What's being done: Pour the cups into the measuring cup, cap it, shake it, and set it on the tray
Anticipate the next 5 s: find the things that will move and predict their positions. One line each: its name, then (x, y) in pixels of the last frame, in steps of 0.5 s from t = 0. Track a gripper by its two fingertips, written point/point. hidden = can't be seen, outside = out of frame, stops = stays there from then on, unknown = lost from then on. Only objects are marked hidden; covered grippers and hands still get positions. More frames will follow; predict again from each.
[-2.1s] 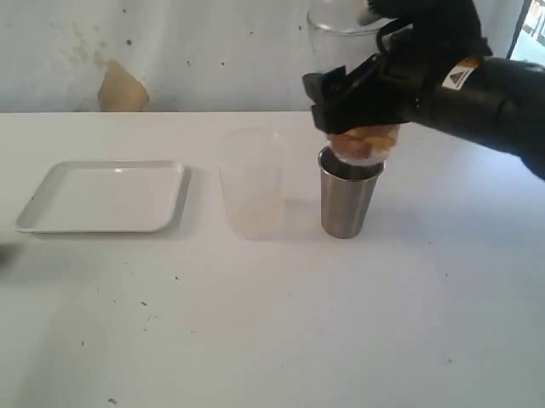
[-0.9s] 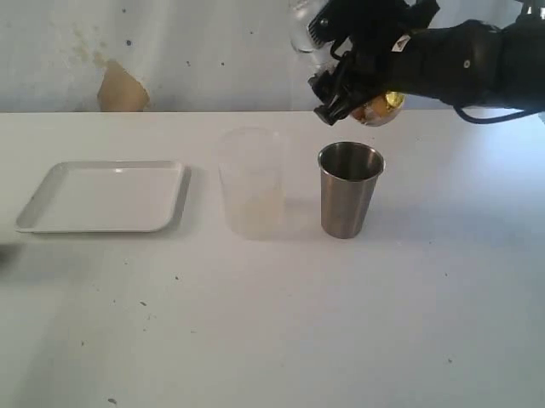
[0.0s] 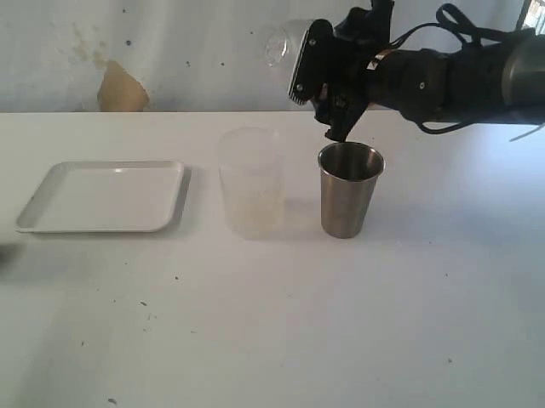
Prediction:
clear plastic measuring shaker with lid: (330, 58) (329, 59) (327, 65) (327, 61) (327, 59) (327, 57) (327, 55) (326, 54) (323, 51) (320, 47) (316, 46)
robot's right gripper: (318, 96)/(338, 34) (324, 96)/(333, 33) (328, 94)/(329, 31) (333, 88)/(325, 27) (335, 86)/(323, 26) (337, 85)/(321, 26) (340, 77)/(320, 19) (340, 71)/(321, 14) (338, 66)/(315, 11) (333, 63)/(308, 8) (328, 60)/(302, 6)

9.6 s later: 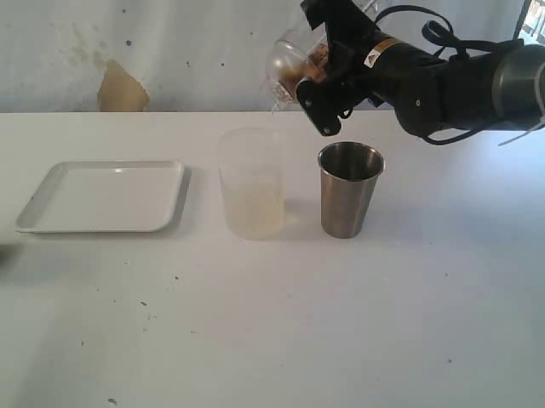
clear plastic measuring shaker with lid: (319, 43) (309, 48) (298, 53) (288, 54) (285, 57) (285, 61) (289, 58) (292, 56) (290, 52) (283, 40) (279, 31)
robot's right gripper: (337, 56)/(310, 4) (333, 55)/(301, 7) (319, 58)/(286, 10) (310, 60)/(276, 12) (307, 60)/(270, 15) (303, 64)/(261, 25) (304, 59)/(263, 20) (310, 55)/(271, 16) (309, 51)/(270, 12) (300, 49)/outside (275, 43)/outside

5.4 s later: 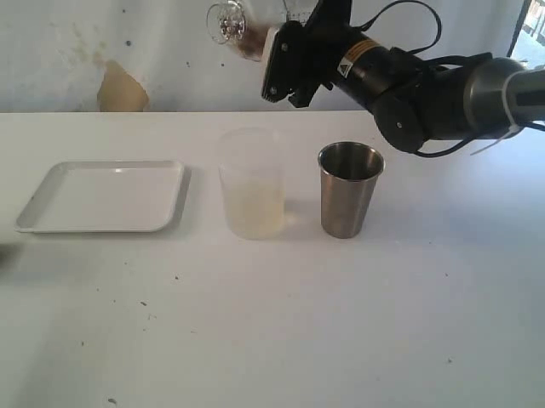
clear plastic measuring shaker with lid: (277, 24) (285, 16) (289, 5) (236, 18) (192, 33) (193, 35) (191, 46) (157, 83) (124, 120) (105, 145) (109, 150)
robot's right gripper: (273, 41)/outside (261, 34)/outside (249, 1)/outside (181, 4)/outside (151, 28)/(211, 16) (151, 29)/(212, 17) (138, 28)/(197, 32) (108, 55)/(168, 48) (48, 120)/(111, 92) (66, 165)/(119, 138) (78, 172)/(126, 142)

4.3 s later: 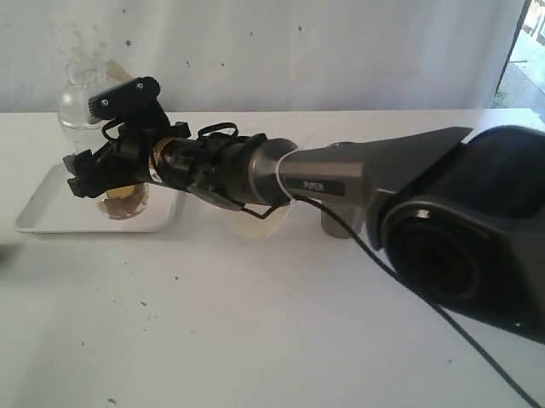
clear plastic measuring shaker with lid: (104, 143) (107, 148) (111, 153) stops
robot's right gripper: (68, 159)/(123, 131) (74, 176)/(123, 146) (75, 172)/(130, 142) (69, 163)/(131, 132) (57, 130)/(124, 100) (5, 19)/outside (99, 29)/(99, 29) outside outside stops

